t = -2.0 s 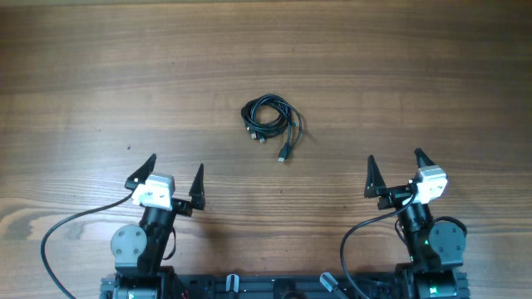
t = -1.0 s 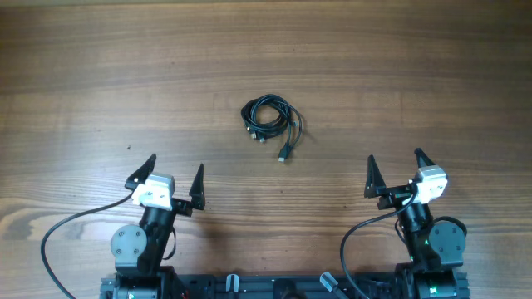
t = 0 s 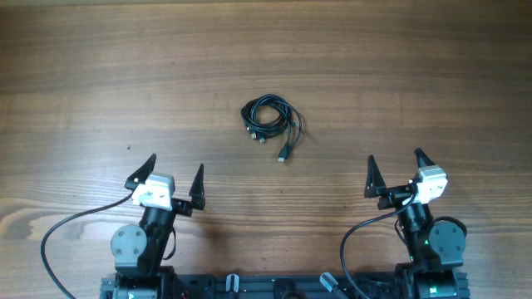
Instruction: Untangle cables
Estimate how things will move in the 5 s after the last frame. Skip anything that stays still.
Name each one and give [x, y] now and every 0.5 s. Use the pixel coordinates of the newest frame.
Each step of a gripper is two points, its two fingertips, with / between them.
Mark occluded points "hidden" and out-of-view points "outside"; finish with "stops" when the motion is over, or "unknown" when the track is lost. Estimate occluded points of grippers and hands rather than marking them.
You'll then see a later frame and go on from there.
black cable bundle: [271, 121] [271, 121] [271, 121] [271, 121] [271, 121] [271, 121] [271, 121] [269, 122] [247, 131] [259, 135] [260, 130]
robot's left gripper: [156, 155]/[200, 165] [156, 155]/[200, 165] [156, 155]/[200, 165] [156, 155]/[200, 165] [139, 129]/[186, 134] [182, 99]/[218, 96] [230, 119]/[253, 105] [244, 128]/[253, 121] [221, 115]/[221, 114] [241, 122]/[242, 122] [240, 115]/[241, 115]
robot's right gripper: [371, 157]/[415, 149] [371, 157]/[415, 149] [373, 156]/[418, 150] [364, 161]/[406, 150] [359, 138]/[401, 121] [350, 88]/[390, 78] [342, 92]/[377, 90] [341, 93]/[377, 92] [319, 92]/[352, 87] [285, 106]/[312, 93] [263, 112]/[284, 100]

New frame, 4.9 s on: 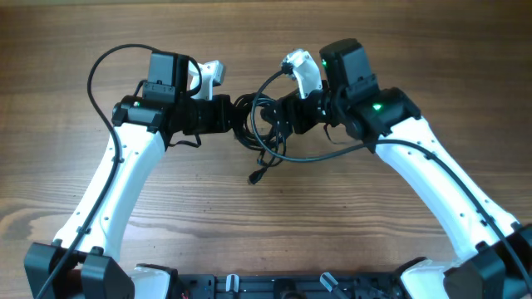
black cable bundle: [259, 130] [261, 129] [262, 128] [261, 128] [260, 126] [263, 122] [266, 119] [267, 117] [267, 118] [271, 116] [271, 110]
robot's left gripper: [240, 115]/[241, 115] [240, 115]/[241, 115] [240, 114]/[241, 114] [240, 114]/[241, 114] [238, 113]/[238, 113] [238, 109]/[239, 109] [244, 110]/[245, 109] [252, 109]/[252, 109] [243, 113]/[244, 113] [239, 117]/[239, 117] [256, 102]/[256, 102]
robot's right gripper: [263, 114]/[284, 101] [261, 101]/[281, 91] [260, 102]/[279, 91] [263, 100]/[272, 96] [275, 93]/[282, 91] [249, 97]/[260, 100] [247, 100]/[259, 105] [253, 97]/[262, 100] [264, 106]/[265, 106] [313, 77]/[313, 78] [302, 64]/[323, 60]

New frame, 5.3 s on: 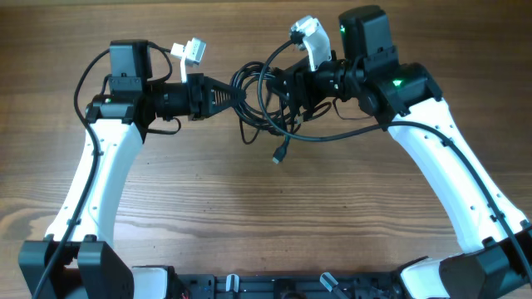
black cable bundle: [268, 103] [265, 102] [251, 99] [259, 103] [261, 113] [257, 114] [257, 117] [259, 123] [258, 127] stops
robot's left gripper: [244, 95]/[244, 95] [244, 98]/[244, 98] [233, 86]/[233, 86] [245, 96]/[246, 96] [253, 97]/[253, 97] [249, 95]/[249, 95] [252, 98]/[252, 98] [257, 105]/[257, 105] [257, 105]/[257, 105] [239, 114]/[239, 114] [233, 126]/[233, 126]
robot's right gripper: [268, 85]/[284, 75] [281, 72]/[284, 71] [294, 98]/[312, 98] [273, 76]/[289, 80] [248, 82]/[263, 86] [256, 83]/[272, 86] [256, 83]/[272, 86] [256, 85]/[271, 89] [256, 104]/[270, 106] [274, 99]/[274, 99] [280, 84]/[281, 84]

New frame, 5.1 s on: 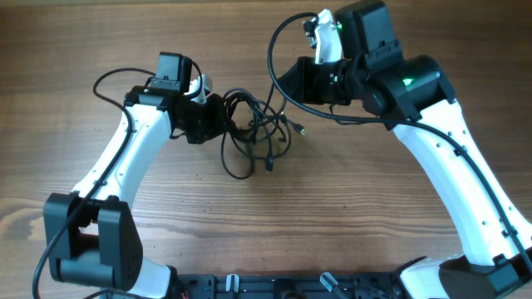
black cable bundle: [257, 127] [254, 132] [253, 131] [253, 125] [252, 119] [254, 114] [263, 105] [269, 99] [261, 104] [254, 110] [250, 115]
robot's left gripper: [233, 126]/[233, 126] [230, 130]/[230, 130] [251, 100]/[251, 100] [255, 102]/[255, 102] [248, 110]/[248, 110] [238, 118]/[238, 118] [241, 125]/[241, 125] [253, 89]/[253, 89] [252, 94]/[252, 94] [250, 90]/[250, 90] [249, 82]/[249, 82]
robot's right gripper: [278, 83]/[279, 84] [350, 48]/[351, 49] [287, 83]/[301, 87] [270, 87]/[276, 89] [269, 87]/[269, 87] [322, 49]/[322, 49] [374, 50]/[374, 50] [298, 74]/[329, 69] [266, 85]/[288, 73] [255, 95]/[269, 90] [254, 91]/[256, 90]

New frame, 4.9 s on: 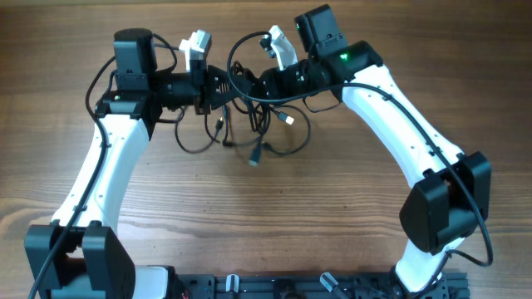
black cable bundle: [248, 114] [260, 120] [261, 126] [256, 130] [248, 127] [247, 127] [248, 131] [248, 109] [249, 114] [253, 133] [258, 139]
robot's left gripper: [250, 86]/[250, 86] [234, 110]/[235, 110] [219, 117]/[220, 117] [243, 103]/[244, 103] [230, 96]/[230, 95] [230, 96]/[230, 95] [229, 95]/[229, 95] [202, 119]/[202, 119] [200, 124]/[200, 124] [219, 107]/[219, 107] [240, 95]/[240, 95]
robot's right gripper: [253, 93]/[256, 92] [269, 93]/[272, 92] [276, 72]/[276, 72] [288, 82]/[301, 77] [259, 101]/[269, 90] [257, 108]/[260, 105] [255, 112]/[255, 112] [264, 76]/[264, 76] [314, 92]/[315, 92] [278, 114]/[302, 110] [264, 108]/[287, 90]

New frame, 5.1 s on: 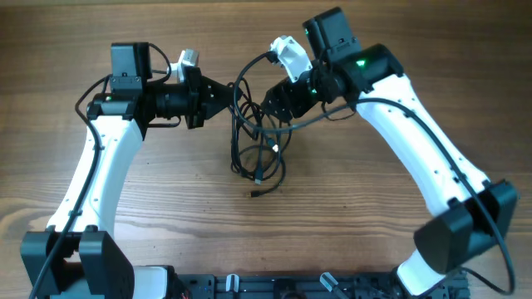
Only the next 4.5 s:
black cable bundle: [259, 140] [249, 141] [247, 143] [248, 144] [249, 145] [251, 137] [255, 129] [258, 123] [254, 125] [253, 136]
robot's left gripper: [240, 95]/[240, 95] [221, 106]/[222, 106] [221, 107]/[221, 107] [221, 111]/[221, 111] [221, 112]/[221, 112] [220, 113]/[220, 112] [220, 111]/[220, 111] [240, 84]/[240, 84] stops
robot's right gripper: [264, 108]/[286, 91] [262, 94]/[286, 106] [238, 103]/[254, 118] [239, 96]/[245, 101] [245, 103]/[245, 103] [339, 68]/[340, 68] [317, 102]/[342, 108] [257, 98]/[272, 101] [253, 103]/[264, 106] [267, 121]/[267, 121]

